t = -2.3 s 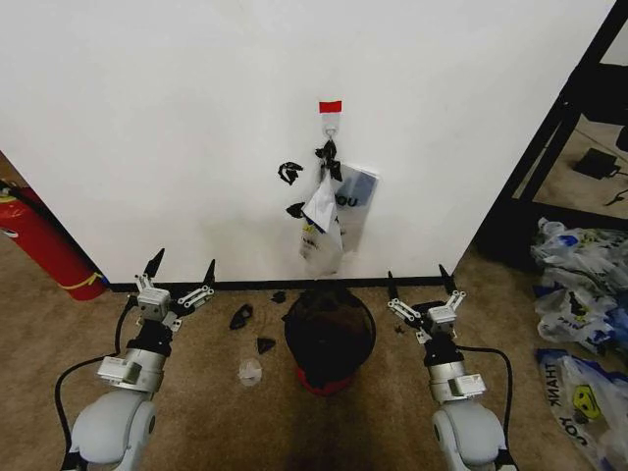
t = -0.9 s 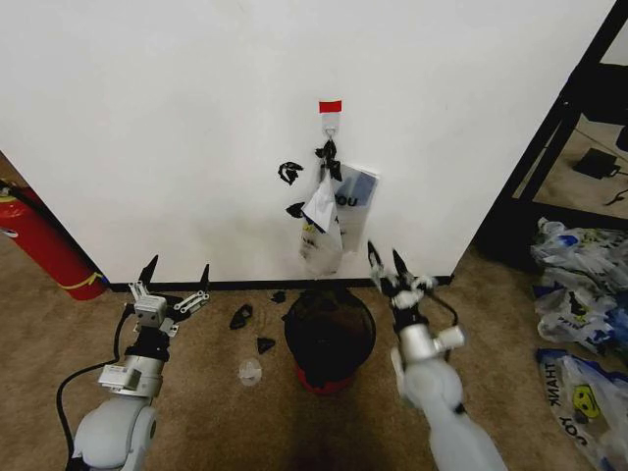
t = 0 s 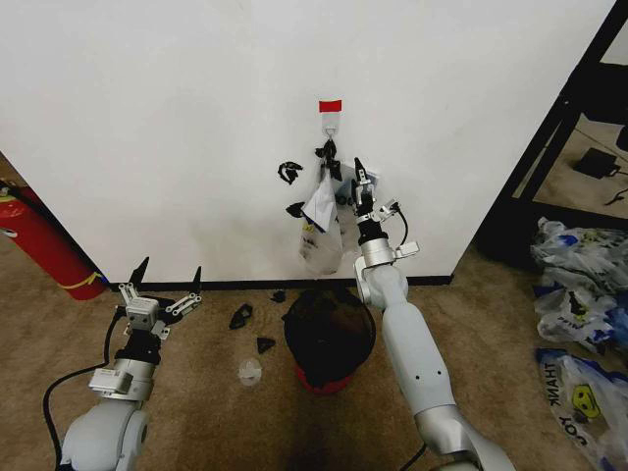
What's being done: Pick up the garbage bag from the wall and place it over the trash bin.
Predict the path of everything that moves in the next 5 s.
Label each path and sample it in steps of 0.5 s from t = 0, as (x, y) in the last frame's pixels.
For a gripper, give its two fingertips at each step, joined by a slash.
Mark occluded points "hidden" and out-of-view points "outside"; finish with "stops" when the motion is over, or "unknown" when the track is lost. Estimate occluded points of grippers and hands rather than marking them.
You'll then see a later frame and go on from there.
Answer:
translucent plastic bag with blue handles: (336, 218) (336, 218) (336, 218) (336, 218) (335, 218) (334, 218) (333, 219) (333, 223) (331, 230) (331, 239) (333, 242)
black plastic scrap: (336, 171) (336, 171) (336, 171) (336, 171) (337, 179) (338, 187) (342, 209) (351, 250) (355, 288) (359, 300) (361, 266)
robot's left gripper: (148, 260)/(196, 268) (148, 261)/(197, 269) (146, 265)/(195, 273) (140, 271)/(191, 278) (142, 272)/(193, 279) (142, 269)/(192, 277) (146, 270)/(196, 277) (146, 266)/(196, 273) (146, 263)/(196, 270) (142, 260)/(192, 267) (150, 252)/(200, 259)
robot's right gripper: (353, 178)/(358, 161) (344, 185)/(345, 167) (342, 186)/(341, 168) (339, 171)/(337, 159) (338, 163)/(338, 159) (340, 161)/(340, 161) (340, 204)/(340, 204) (349, 244)/(349, 244) (348, 289)/(348, 289) (355, 310)/(355, 310) (366, 259)/(366, 259)

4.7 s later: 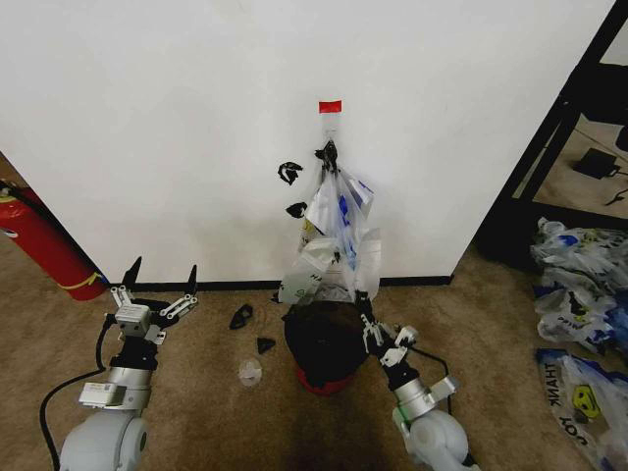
black plastic scrap: (362, 299) (360, 244) (353, 258) (349, 265) (348, 269) (348, 270) (350, 269) (355, 268) (361, 268) (376, 297) (396, 343)
robot's left gripper: (141, 260)/(191, 267) (174, 240)/(220, 247) (280, 208)/(319, 227) (331, 203)/(363, 230) (329, 223)/(359, 249) (317, 219)/(338, 236) (327, 221)/(332, 225) (329, 222)/(329, 222) (306, 235)/(306, 235) (306, 222)/(306, 222) (308, 220)/(309, 220)
robot's right gripper: (359, 303)/(359, 303) (360, 248)/(360, 248) (350, 262)/(350, 262) (350, 268)/(350, 268) (347, 270)/(347, 270) (346, 271)/(346, 271) (349, 273)/(349, 273) (354, 272)/(354, 272) (363, 272)/(363, 272) (368, 278)/(363, 282) (402, 231)/(381, 242)

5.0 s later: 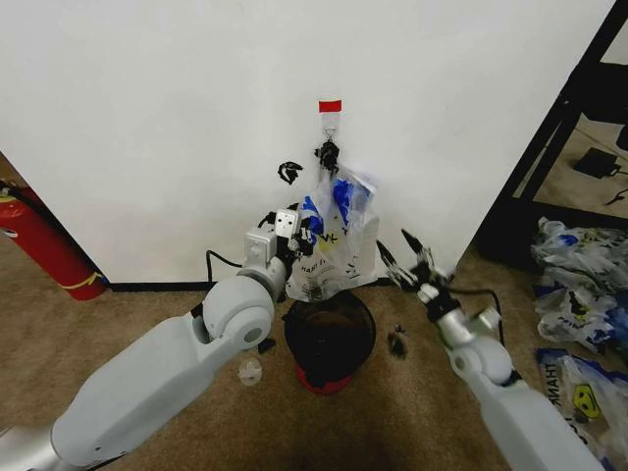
translucent plastic bag with blue handles: (334, 240) (334, 241) (335, 241) (337, 238) (339, 239) (336, 254) (326, 279) (317, 304) (316, 332) (316, 339) (318, 354)
black plastic scrap: (396, 343) (367, 357) (362, 373) (359, 383) stops
robot's left gripper: (308, 220)/(309, 220) (306, 222)/(306, 222) (300, 222)/(301, 222) (300, 223)/(300, 223) (297, 227)/(298, 227) (289, 235)/(289, 235) (271, 269)/(271, 269) (265, 316)/(265, 316) (264, 335)/(264, 335) (261, 339)/(261, 339) (255, 360)/(255, 360)
robot's right gripper: (402, 231)/(381, 242) (361, 211)/(336, 236) (352, 207)/(336, 223) (363, 208)/(361, 209) (374, 214)/(373, 214) (374, 246)/(374, 246) (365, 289)/(365, 289) (355, 322)/(355, 322) (353, 353)/(352, 353) (363, 357)/(363, 357) (372, 380)/(372, 381)

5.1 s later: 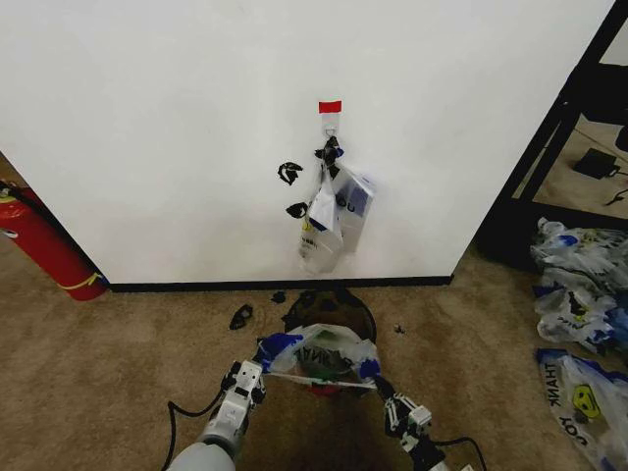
translucent plastic bag with blue handles: (319, 357) (322, 358) (325, 358) (329, 359) (333, 361) (329, 361) (329, 361) (329, 361) (330, 362) (344, 361) (356, 342)
robot's left gripper: (256, 358)/(256, 359) (252, 359)/(252, 359) (249, 358)/(249, 358) (236, 326)/(257, 333) (236, 317)/(272, 330) (241, 315)/(277, 328) (258, 286)/(292, 301) (291, 290)/(321, 307) (295, 286)/(321, 300) (310, 302)/(320, 306) (288, 305)/(289, 305)
robot's right gripper: (377, 376)/(377, 376) (395, 356)/(394, 356) (386, 354)/(380, 356) (408, 360)/(387, 379) (428, 351)/(397, 366) (427, 360)/(412, 397) (419, 362)/(412, 408) (414, 359)/(404, 408) (405, 368)/(397, 421) (408, 376)/(399, 430) (406, 375)/(397, 428)

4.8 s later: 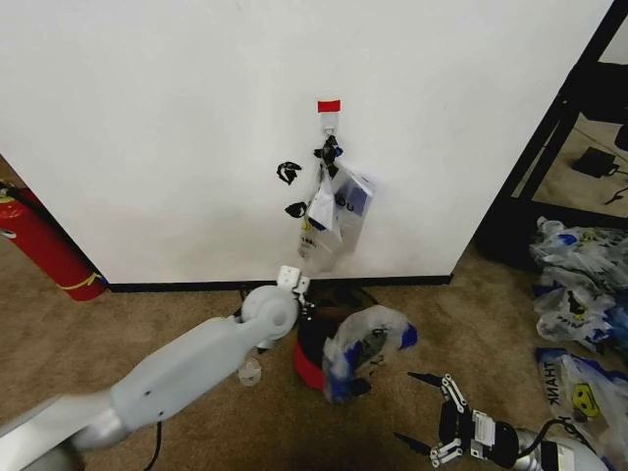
translucent plastic bag with blue handles: (365, 350) (343, 329) (338, 343) (343, 350) (348, 362) (349, 362) (350, 362) (347, 360) (343, 357) stops
black mesh trash bin with red base: (338, 336) (314, 324) (303, 345) (308, 349) (314, 355) stops
robot's left gripper: (305, 307)/(306, 307) (274, 308)/(274, 308) (262, 341)/(263, 341) (270, 347)/(272, 345) (247, 321)/(271, 314) (320, 326)/(362, 332) (329, 330)/(359, 341) (327, 330)/(336, 332) (311, 330)/(311, 330) (302, 344)/(302, 344) (304, 346)/(304, 346)
robot's right gripper: (409, 378)/(401, 432) (395, 370)/(386, 422) (390, 366)/(381, 418) (391, 366)/(382, 416) (390, 365)/(381, 415) (405, 335)/(384, 370) (402, 338)/(381, 374) (399, 339)/(378, 374) (398, 333)/(374, 360) (401, 323)/(373, 331) (373, 332)/(348, 345)

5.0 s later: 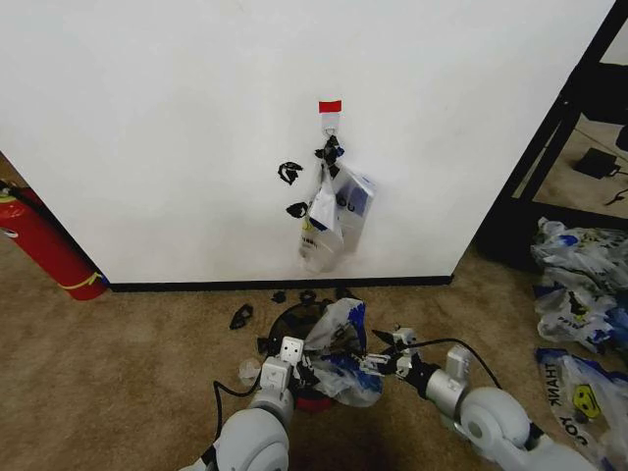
translucent plastic bag with blue handles: (341, 354) (346, 354) (349, 354) (350, 352) (349, 339) (349, 323) (348, 313) (345, 309) (343, 310) (341, 314) (339, 316)
black mesh trash bin with red base: (313, 355) (313, 355) (316, 356) (319, 359) (330, 346) (343, 327) (350, 318) (347, 310) (341, 311) (337, 315) (332, 318)
robot's left gripper: (304, 346)/(304, 346) (316, 344)/(316, 344) (323, 348)/(323, 348) (323, 347)/(323, 347) (327, 341)/(327, 341) (300, 314)/(300, 314) (285, 311)/(285, 311) (297, 304)/(300, 306) (304, 295)/(322, 314) (311, 279)/(337, 313) (314, 279)/(332, 301)
robot's right gripper: (373, 332)/(348, 345) (376, 327)/(350, 337) (368, 334)/(350, 339) (355, 344)/(351, 345) (361, 323)/(361, 323) (383, 306)/(382, 306) (387, 295)/(386, 295) (383, 282)/(382, 282) (375, 276)/(375, 276) (370, 283)/(369, 283) (362, 287)/(362, 287)

